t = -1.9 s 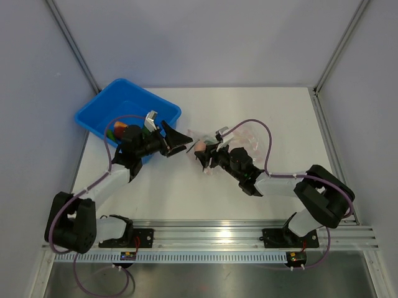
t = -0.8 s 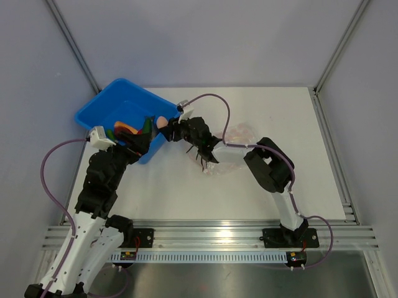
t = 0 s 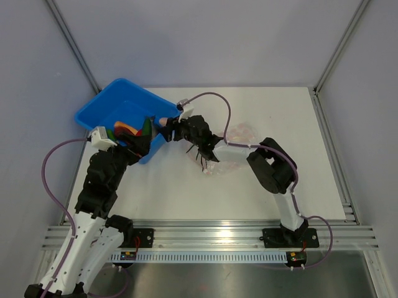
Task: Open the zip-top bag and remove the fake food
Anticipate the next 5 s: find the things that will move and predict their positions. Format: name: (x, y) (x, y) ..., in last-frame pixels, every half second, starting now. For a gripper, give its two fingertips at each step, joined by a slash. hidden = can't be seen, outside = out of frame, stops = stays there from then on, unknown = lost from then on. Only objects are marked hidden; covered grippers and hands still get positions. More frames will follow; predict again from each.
clear zip-top bag with pink dots: (225, 148) (225, 148) (226, 148) (227, 149) (228, 149) (231, 149) (235, 147) stops
fake egg: (164, 122) (156, 117) stops
fake green onion: (209, 148) (209, 148) (209, 148) (209, 148) (210, 148) (213, 147) (217, 147) stops
robot's left gripper: (135, 144)/(150, 135) (155, 148)/(169, 141) (173, 147)/(189, 144) (177, 149)/(193, 149) (182, 150)/(196, 150) (189, 152)/(203, 153) (195, 151)/(209, 153) (199, 153)/(209, 155) (202, 154)/(206, 155) (205, 155)/(205, 155) (205, 154)/(205, 154)
robot's right gripper: (160, 130)/(170, 125) (187, 130)/(205, 126) (215, 139)/(234, 140) (230, 141)/(249, 146) (241, 136)/(259, 143) (244, 136)/(262, 143) (247, 140)/(265, 148) (254, 139)/(270, 150) (254, 144)/(269, 156) (258, 150)/(266, 156) (263, 152)/(263, 152)

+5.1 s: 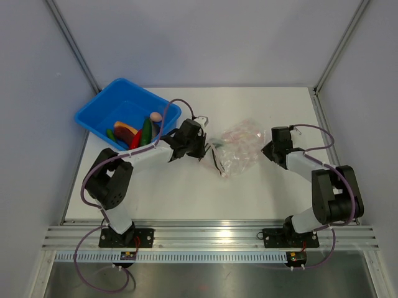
clear zip-top bag with pink dots: (236, 148) (238, 151) (239, 151) (240, 151) (241, 150) (243, 149) (243, 150) (244, 150) stops
fake green onion: (220, 149) (221, 153) (223, 153) (224, 153) (224, 153) (227, 152) (227, 151) (224, 148) (216, 141) (203, 135) (185, 127)
robot's left gripper: (205, 153)/(205, 153) (201, 152)/(203, 153) (205, 156)/(212, 158) (207, 161)/(217, 161) (210, 164)/(221, 164) (218, 166)/(230, 166) (222, 165)/(223, 165) (218, 160)/(218, 160) (206, 154)/(207, 154) (197, 149)/(198, 149) (179, 142)/(180, 142)
robot's right gripper: (265, 151)/(265, 151) (269, 151)/(269, 151) (269, 151)/(269, 151) (269, 151)/(269, 151) (268, 150)/(268, 150) (268, 149)/(268, 149) (268, 149)/(268, 149) (273, 154)/(273, 154) (280, 157)/(280, 157) stops

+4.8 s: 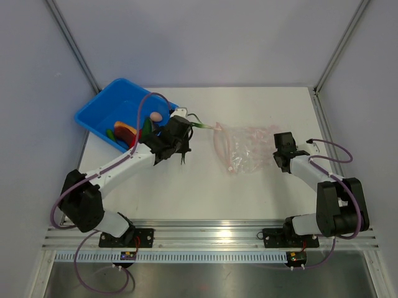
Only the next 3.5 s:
fake green onion: (193, 132) (166, 118) (143, 118) (138, 119) (138, 123) (139, 127) stops
robot's left gripper: (185, 145)/(186, 145) (160, 137)/(161, 137) (140, 140)/(141, 140) (138, 139)/(139, 139) (137, 144)/(148, 133) (134, 139)/(148, 127) (135, 142)/(152, 133) (121, 142)/(137, 139)
robot's right gripper: (281, 159)/(281, 159) (281, 159)/(281, 159) (281, 159)/(281, 159) (281, 158)/(281, 158) (281, 158)/(281, 158) (279, 154)/(282, 159) (276, 133)/(289, 148) (284, 131)/(300, 142)

